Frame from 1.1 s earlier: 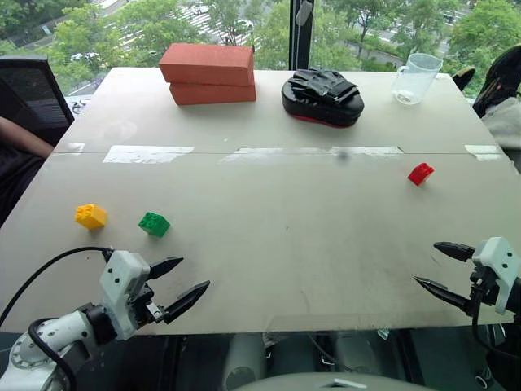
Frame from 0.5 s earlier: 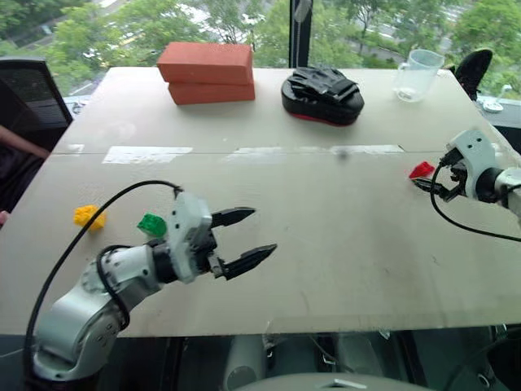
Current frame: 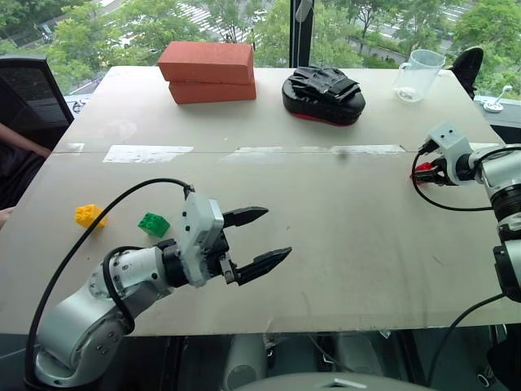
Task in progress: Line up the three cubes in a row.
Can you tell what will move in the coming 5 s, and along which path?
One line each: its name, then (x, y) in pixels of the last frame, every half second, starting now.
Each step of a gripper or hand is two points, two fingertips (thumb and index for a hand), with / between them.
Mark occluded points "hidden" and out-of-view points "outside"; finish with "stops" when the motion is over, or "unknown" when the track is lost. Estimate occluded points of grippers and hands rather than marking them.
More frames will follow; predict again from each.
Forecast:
red cube: (421, 173) (378, 187) (335, 203) stops
green cube: (153, 225) (153, 225) (153, 225) (153, 225) (153, 225) (155, 224) (215, 210) (275, 195) (283, 199) stops
left gripper: (269, 210)/(292, 248) (259, 222)/(281, 262) (251, 234)/(272, 275) (213, 228)/(236, 255) (175, 222)/(201, 235) (147, 218)/(168, 221) (212, 200)/(224, 211) (277, 183)/(280, 201) (287, 186)/(289, 206) (241, 179)/(251, 199) (119, 172)/(155, 177)
right gripper: (425, 165)/(410, 177) (378, 178)/(373, 192) (333, 190)/(334, 210) (327, 191)/(329, 223) (320, 192)/(323, 236) (319, 191)/(322, 244) (351, 197)/(344, 244) (383, 203)/(366, 244) (391, 210)/(372, 251) (379, 205)/(362, 248) (346, 194)/(336, 239)
human hand on the left: outside outside (57, 144)/(50, 154) outside outside outside outside outside outside (49, 155)/(41, 166) (38, 168)/(28, 180)

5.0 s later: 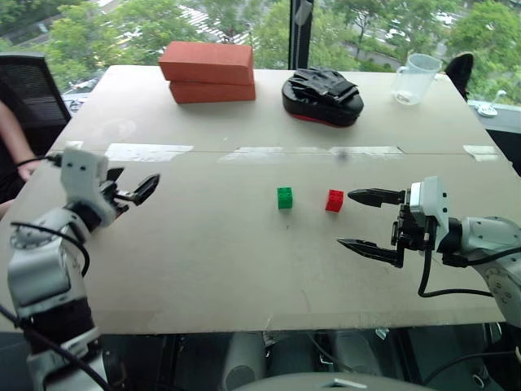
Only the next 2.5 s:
yellow cube: hidden (114, 206) (178, 192) (236, 189) (240, 198) (242, 198)
left gripper: (124, 168)/(160, 174) (102, 207)/(130, 199) (172, 191)/(189, 196) (232, 185)/(240, 201) (238, 191)/(243, 209) (242, 187)/(245, 211)
right gripper: (347, 194)/(336, 239) (342, 193)/(334, 239) (352, 196)/(342, 242) (363, 204)/(350, 247) (370, 208)/(353, 251) (370, 208)/(353, 251)

